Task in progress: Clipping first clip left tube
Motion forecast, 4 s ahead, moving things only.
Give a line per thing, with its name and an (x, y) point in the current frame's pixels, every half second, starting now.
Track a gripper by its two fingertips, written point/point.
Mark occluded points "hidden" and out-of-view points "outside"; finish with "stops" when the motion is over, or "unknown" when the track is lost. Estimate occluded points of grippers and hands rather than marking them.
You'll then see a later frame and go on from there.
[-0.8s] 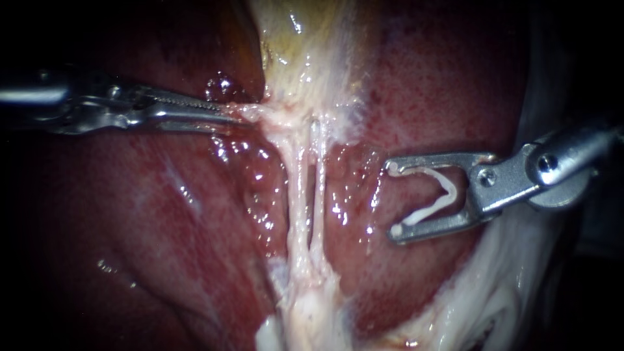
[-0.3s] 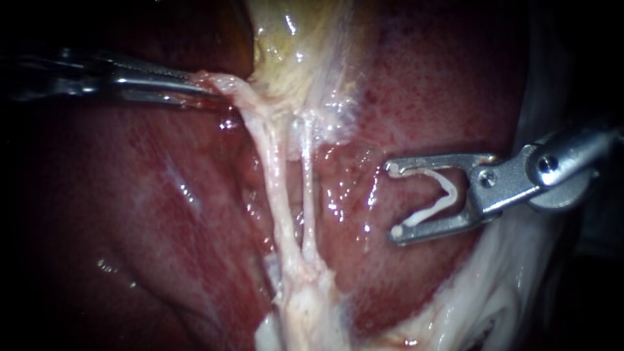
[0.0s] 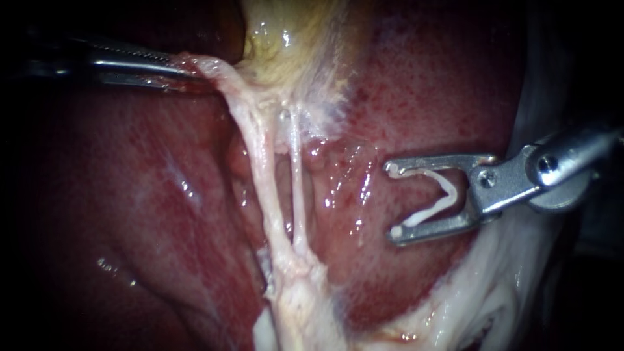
white surgical clip: (425, 199) (371, 224) (347, 232) (324, 240) (301, 250) (281, 258) (264, 268) (261, 273) (257, 274)
right gripper: (387, 166)/(392, 236) (336, 194)/(337, 263) (316, 207)/(313, 269) (297, 219)/(289, 275) (273, 230)/(270, 283) (249, 237)/(251, 289) (231, 247)/(230, 300) (227, 252)/(225, 306) (224, 265)/(224, 288)

